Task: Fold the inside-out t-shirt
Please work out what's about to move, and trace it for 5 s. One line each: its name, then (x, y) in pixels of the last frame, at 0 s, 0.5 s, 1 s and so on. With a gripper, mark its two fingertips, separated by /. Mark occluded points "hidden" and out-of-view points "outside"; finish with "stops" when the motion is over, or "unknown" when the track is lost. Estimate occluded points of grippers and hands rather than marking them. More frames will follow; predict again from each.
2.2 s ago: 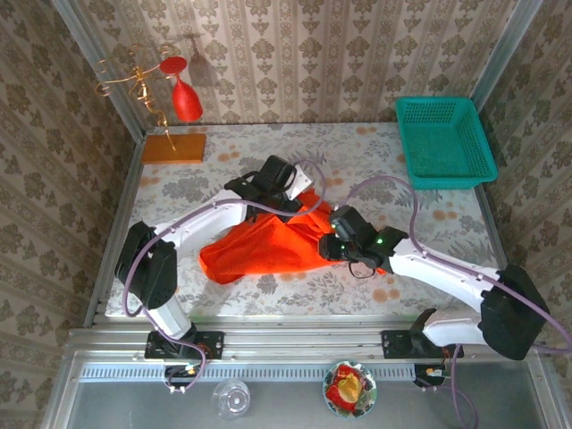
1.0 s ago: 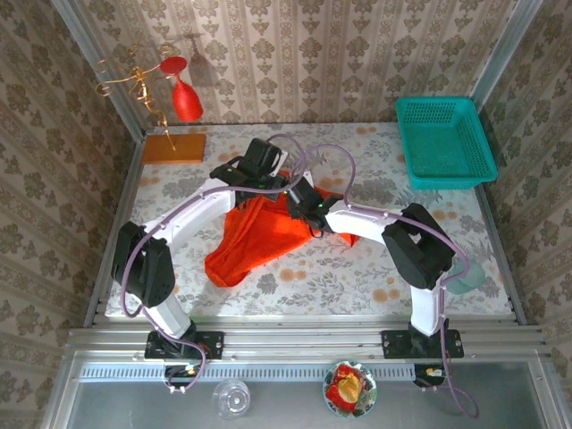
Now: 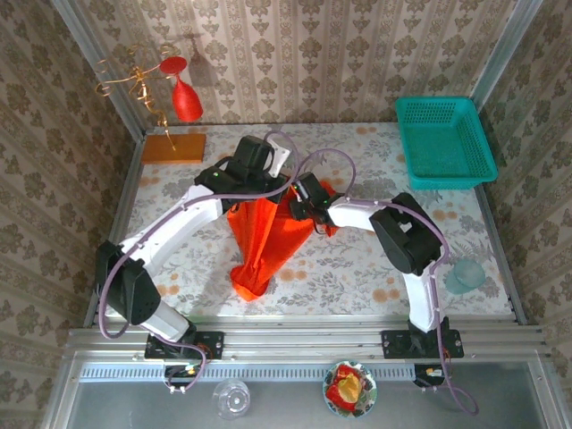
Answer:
orange t-shirt: (273, 227) (275, 228) (275, 221) (273, 234) (273, 234) (273, 233) (283, 227) (290, 225) (294, 218) (298, 206) (307, 220)
robot's left gripper: (286, 184)/(287, 184) (264, 168)/(264, 168) (230, 170)/(230, 170) (233, 184)/(241, 182) (245, 193)/(260, 195) (227, 234)/(244, 234) (211, 252)/(225, 250) (208, 254)/(223, 251) (209, 252)/(218, 250) (203, 219)/(204, 219) (158, 189)/(158, 189)
robot's right gripper: (295, 206)/(303, 203) (306, 206)/(306, 206) (342, 214)/(342, 214) (354, 253)/(365, 252) (308, 226)/(324, 222) (289, 209)/(290, 209) (313, 170)/(314, 170) (329, 168)/(330, 168) (334, 170)/(335, 170) (359, 156)/(359, 156) (434, 148)/(435, 148)

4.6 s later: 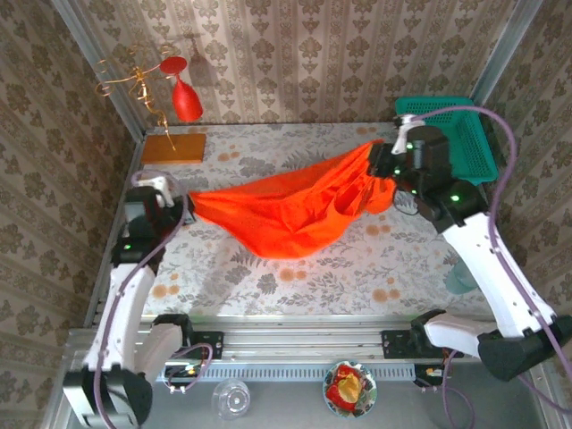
orange t-shirt: (299, 204) (309, 224) (317, 240) (317, 240) (317, 239) (312, 210) (309, 175) (317, 201) (324, 220) stops
robot's left gripper: (189, 200)/(190, 200) (167, 192)/(168, 192) (210, 225)/(210, 224) (209, 223)/(209, 223) (208, 223)/(209, 223) (194, 197)/(195, 196) (173, 112)/(173, 112) (238, 226)/(239, 226) (252, 218)/(258, 214) (255, 241)/(264, 235) (256, 233)/(268, 231)
robot's right gripper: (373, 148)/(374, 148) (428, 153)/(429, 153) (384, 193)/(395, 195) (324, 229)/(338, 224) (332, 241)/(338, 238) (355, 179)/(356, 179) (427, 121)/(429, 121) (397, 222)/(398, 222) (407, 212)/(408, 213) stops

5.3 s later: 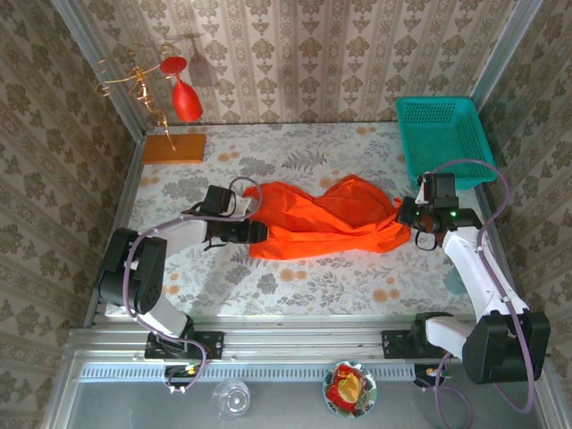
orange t-shirt: (325, 221) (333, 198) (340, 176) (325, 168) (330, 176) (367, 177) (339, 187) (327, 208) (329, 230) stops
robot's left gripper: (256, 235)/(268, 235) (262, 240)/(263, 240) (229, 157)/(229, 157) (237, 151)/(238, 152) (205, 120)/(206, 120) (183, 118)/(183, 118) (184, 137)/(185, 137) (219, 131)/(220, 131) (221, 149)/(235, 148) (235, 230)/(249, 230) (252, 269)/(259, 269)
robot's right gripper: (404, 211)/(405, 212) (404, 212)/(404, 213) (403, 189)/(403, 189) (535, 90)/(536, 90) (473, 118)/(474, 118) (475, 123)/(477, 123) (493, 124)/(494, 124) (421, 112)/(421, 112) (377, 143)/(393, 148) (331, 213)/(342, 214) (301, 259)/(311, 260)

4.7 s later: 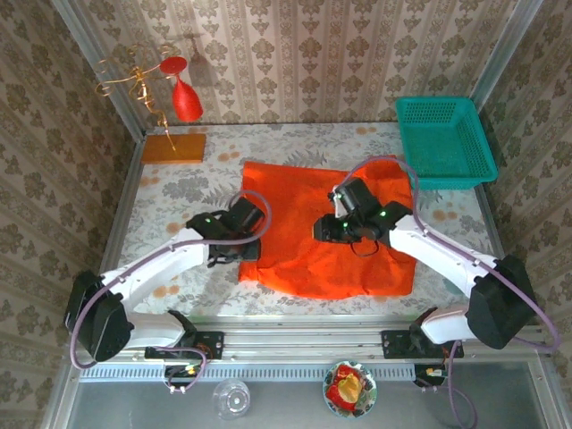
orange t-shirt: (328, 229) (328, 229) (328, 229) (330, 227) (337, 220) (327, 218) (316, 216) (308, 214) (306, 211) (303, 209) (302, 208)
robot's left gripper: (241, 251)/(254, 251) (250, 273)/(260, 273) (245, 278)/(253, 278) (243, 267)/(243, 267) (249, 225)/(249, 225) (212, 206)/(212, 206) (194, 221)/(195, 221) stops
robot's right gripper: (316, 233)/(327, 234) (289, 269)/(298, 269) (289, 279)/(297, 280) (299, 273)/(305, 274) (327, 253)/(333, 255) (348, 235)/(360, 238) (368, 281)/(386, 286) (358, 246)/(359, 246) (355, 211)/(365, 215) (346, 249)/(359, 252) (344, 243)/(347, 244)

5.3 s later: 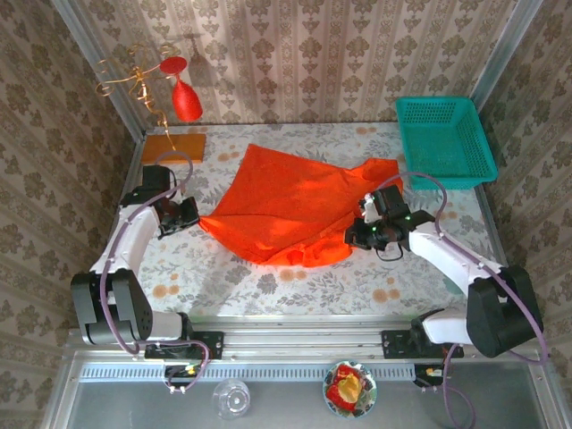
orange t-shirt: (301, 208) (329, 183) (347, 196) (353, 203) (353, 204) (353, 204) (353, 204) (356, 183) (362, 158) (326, 158) (315, 164)
robot's left gripper: (195, 220)/(196, 220) (205, 190)/(205, 190) (268, 213)/(269, 213) (272, 198)/(279, 197) (281, 222)/(288, 221) (282, 224)/(287, 223) (288, 221)/(289, 221) (250, 164)/(251, 164) (248, 153)/(248, 153) (163, 111)/(163, 111) (155, 109)/(156, 109)
robot's right gripper: (345, 240)/(345, 240) (400, 159)/(400, 159) (433, 164)/(434, 164) (434, 189)/(435, 190) (431, 188)/(431, 188) (430, 188)/(430, 188) (430, 187)/(430, 188) (440, 155)/(441, 155) (518, 82)/(519, 83) (478, 93)/(478, 93) (496, 94)/(497, 94)

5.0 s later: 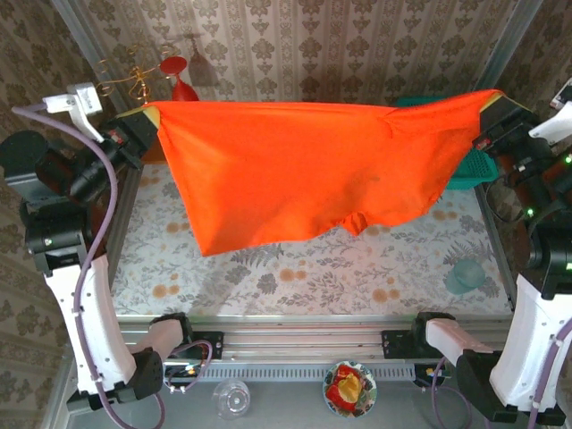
orange t-shirt: (315, 164) (325, 187) (318, 198) (314, 210) (312, 216) (311, 217) (307, 226) stops
robot's left gripper: (155, 109)/(155, 109) (149, 127)/(150, 127) (191, 138)/(191, 137) (213, 154)/(219, 148) (241, 186)/(253, 181) (242, 256)/(255, 252) (233, 272)/(246, 266) (232, 273)/(239, 270) (232, 279)/(236, 277) (231, 283)/(233, 282) (230, 270)/(233, 268)
robot's right gripper: (497, 95)/(498, 95) (513, 112)/(514, 112) (428, 110)/(428, 110) (381, 126)/(389, 132) (362, 144)/(375, 152) (346, 220)/(361, 228) (344, 229)/(360, 237) (285, 181)/(296, 186) (256, 169)/(266, 174) (269, 159)/(278, 165) (274, 158)/(283, 164)

